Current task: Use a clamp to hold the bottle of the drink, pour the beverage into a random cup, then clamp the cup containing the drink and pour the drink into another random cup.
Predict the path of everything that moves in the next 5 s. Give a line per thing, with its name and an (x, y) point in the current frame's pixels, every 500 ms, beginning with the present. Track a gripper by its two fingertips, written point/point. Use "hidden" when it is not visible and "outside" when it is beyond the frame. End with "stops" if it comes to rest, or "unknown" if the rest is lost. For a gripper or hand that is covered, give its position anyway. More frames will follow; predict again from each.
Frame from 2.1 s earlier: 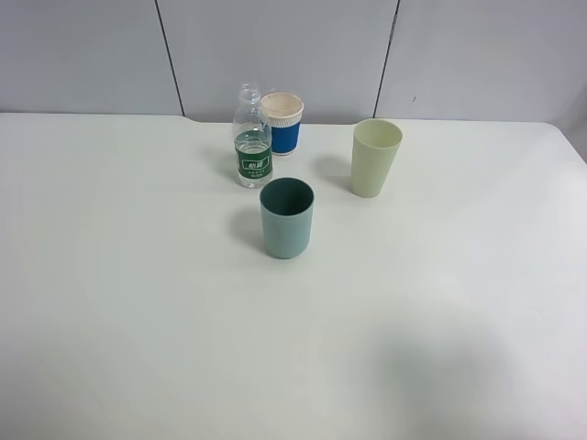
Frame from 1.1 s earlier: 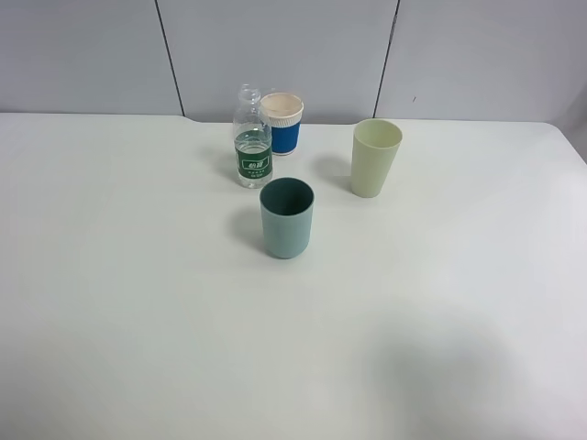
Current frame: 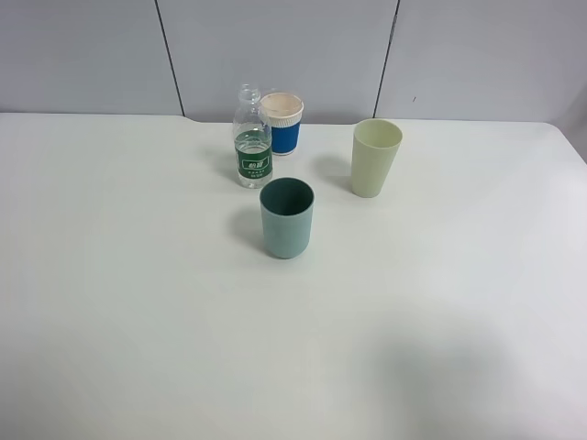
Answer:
black robot gripper: outside outside outside outside (28, 224)/(0, 201) (48, 219)/(21, 196) (88, 210)/(62, 186) (125, 197)/(101, 175) (160, 181)/(135, 164) (195, 174)/(161, 155) (223, 171)/(179, 139)

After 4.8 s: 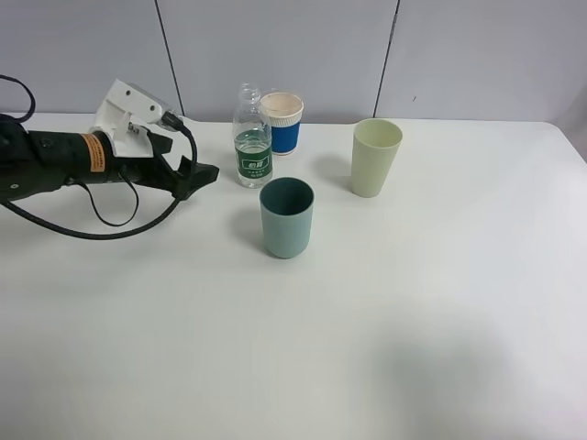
clear water bottle with green label: (252, 139) (252, 139) (252, 139) (252, 139) (252, 139) (252, 139) (253, 139) (243, 132) (218, 118) (193, 104) (210, 123)
black robot gripper: (218, 170)/(172, 140) (232, 173)/(194, 138) (245, 175)/(210, 137) (255, 173)/(223, 138) (268, 174)/(236, 139) (280, 174)/(252, 142) (273, 162)/(258, 147) (263, 156)/(247, 142) (237, 148)/(219, 133) (211, 140)/(190, 125) (219, 158)/(193, 133)

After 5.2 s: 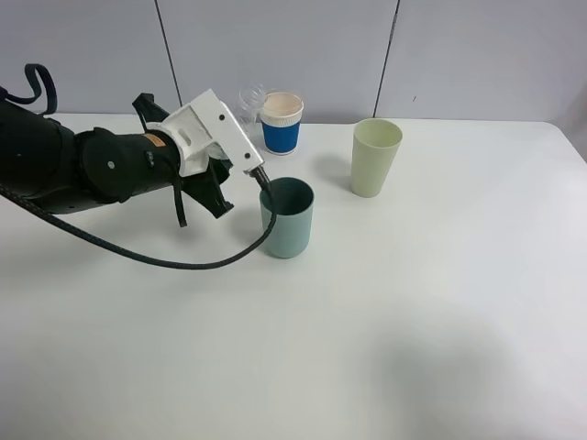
clear water bottle with green label: (219, 133) (207, 154) (200, 146) (198, 141) (200, 137) (202, 133) (209, 128) (219, 123) (220, 126) (215, 124) (211, 120)
black robot gripper: (224, 166)/(195, 137) (209, 183)/(183, 144) (192, 165)/(181, 124) (189, 158)/(183, 118) (188, 153)/(186, 113) (188, 148)/(189, 107) (193, 141)/(197, 101) (201, 136)/(207, 95) (201, 139)/(210, 100) (195, 136)/(205, 97) (190, 130)/(201, 92)

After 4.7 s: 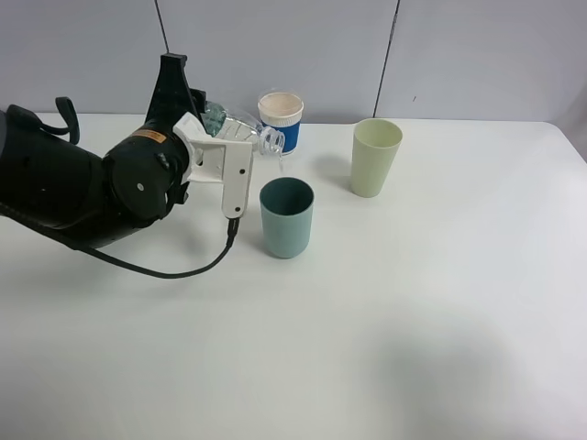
clear water bottle with green label: (213, 121) (210, 120) (209, 118) (208, 117) (206, 117) (205, 116) (204, 111) (206, 108) (214, 101) (220, 96) (223, 91)
black robot gripper: (193, 132)/(202, 93) (188, 128)/(200, 91) (186, 125)/(199, 89) (185, 124)/(199, 87) (184, 123)/(199, 87) (183, 121)/(199, 85) (181, 116)/(198, 81) (182, 111)/(202, 77) (186, 100)/(209, 67) (191, 90)/(219, 60) (193, 83)/(226, 55)

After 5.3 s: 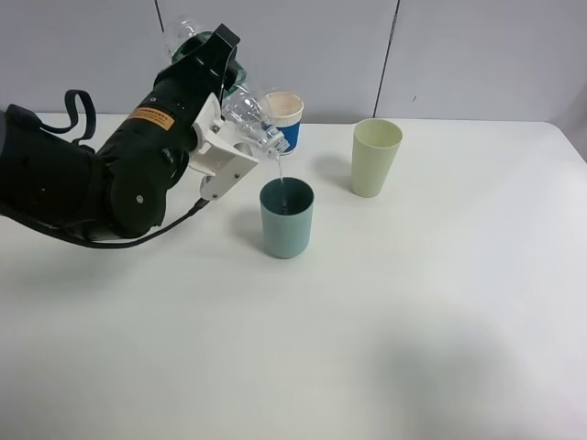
clear water bottle with green label: (225, 88) (225, 98) (207, 110) (186, 112) (161, 112) (116, 102) (107, 126) (123, 156) (129, 166) (130, 170) (128, 171)
black robot gripper: (194, 79)/(229, 52) (199, 97)/(225, 65) (195, 124)/(201, 92) (192, 140)/(179, 115) (185, 151)/(156, 133) (152, 137)/(119, 121) (144, 154)/(111, 140) (154, 180)/(123, 166) (159, 190)/(127, 175) (150, 191)/(111, 176) (127, 187)/(72, 173)

